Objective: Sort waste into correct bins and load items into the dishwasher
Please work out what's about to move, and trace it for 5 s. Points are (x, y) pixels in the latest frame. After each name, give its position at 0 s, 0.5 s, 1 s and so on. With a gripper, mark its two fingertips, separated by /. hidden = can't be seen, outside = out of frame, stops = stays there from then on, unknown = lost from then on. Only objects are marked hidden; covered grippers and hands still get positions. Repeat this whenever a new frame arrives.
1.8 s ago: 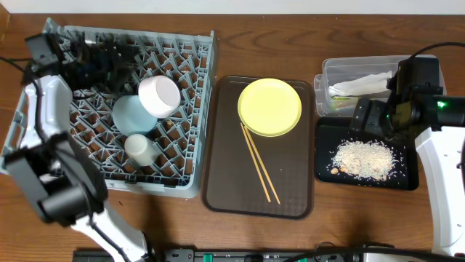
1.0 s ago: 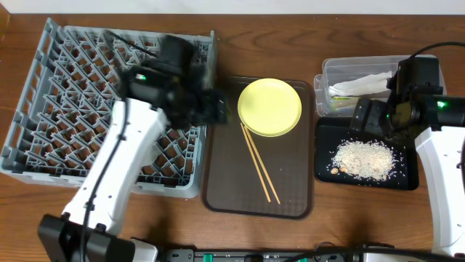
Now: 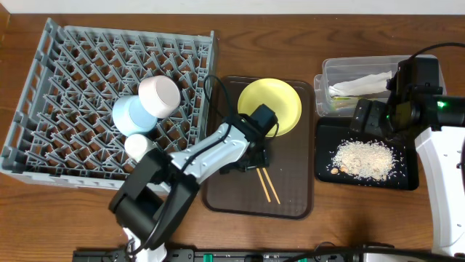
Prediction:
wooden chopstick: (255, 162) (250, 163) (246, 165) (241, 166) (218, 141) (195, 116) (197, 111) stops
wooden chopstick: (262, 164) (262, 164) (262, 164) (262, 164) (262, 164) (262, 164) (262, 164) (262, 164) (262, 164) (257, 167) (247, 169)
robot's left gripper: (230, 167)/(258, 164) (237, 167)/(250, 165) (241, 165)/(249, 164) (240, 164)/(242, 163) (209, 110)/(211, 110) (184, 103)/(190, 104) (198, 108)/(213, 109) (245, 143)/(260, 143) (252, 157)/(266, 158) (253, 159)/(259, 159) (250, 161)/(252, 161)

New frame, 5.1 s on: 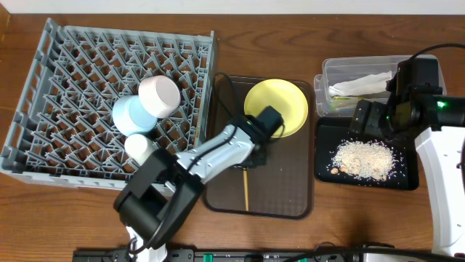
wooden chopstick: (245, 169) (212, 122) (196, 122) (189, 123) stops
yellow plate: (276, 108) (276, 108) (276, 108) (276, 108) (276, 108) (266, 114) (254, 112) (243, 96) (223, 76) (213, 71) (207, 73)
robot's left gripper: (244, 160)/(245, 160) (210, 105)/(212, 105) (185, 98)/(198, 100) (225, 91)/(246, 100) (272, 124)/(286, 143) (271, 141)/(278, 151) (272, 146)/(273, 147) (266, 115)/(267, 116) (226, 84)/(227, 85) (218, 76)/(219, 76) (210, 70)/(211, 70)

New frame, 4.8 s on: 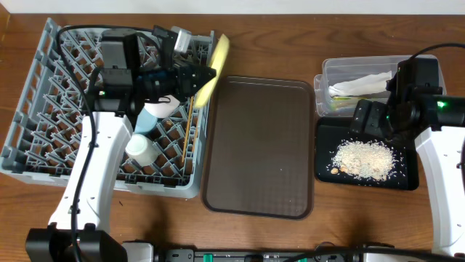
yellow plate: (211, 71) (201, 76) (191, 80) (194, 82) (197, 91) stops
robot's left gripper: (214, 71)/(215, 71) (207, 72)/(208, 72) (200, 68)/(201, 68) (199, 64)/(200, 63) (197, 72)/(200, 70) (174, 72)/(197, 65) (134, 139)/(165, 132) (125, 146)/(158, 139) (115, 168)/(153, 166) stops
robot's right gripper: (356, 121)/(395, 135) (356, 121)/(395, 135) (356, 121)/(395, 135) (355, 122)/(395, 135) (355, 122)/(395, 135) (355, 113)/(394, 126) (346, 96)/(384, 104) (342, 117)/(381, 122) (354, 151)/(398, 155) (352, 179)/(395, 183) (360, 159)/(406, 161)

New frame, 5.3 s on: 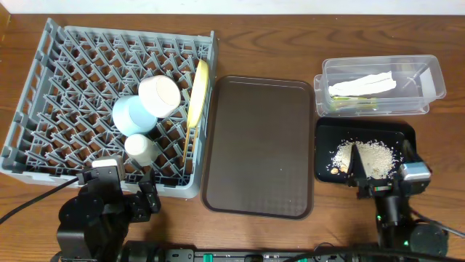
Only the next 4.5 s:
robot's left gripper: (115, 172)/(153, 169) (115, 172)/(153, 169) (115, 172)/(153, 169) (114, 172)/(153, 169) (114, 173)/(153, 171) (127, 150)/(161, 148) (132, 149)/(165, 148) stops
robot's right gripper: (355, 144)/(402, 141) (334, 150)/(375, 145) stops

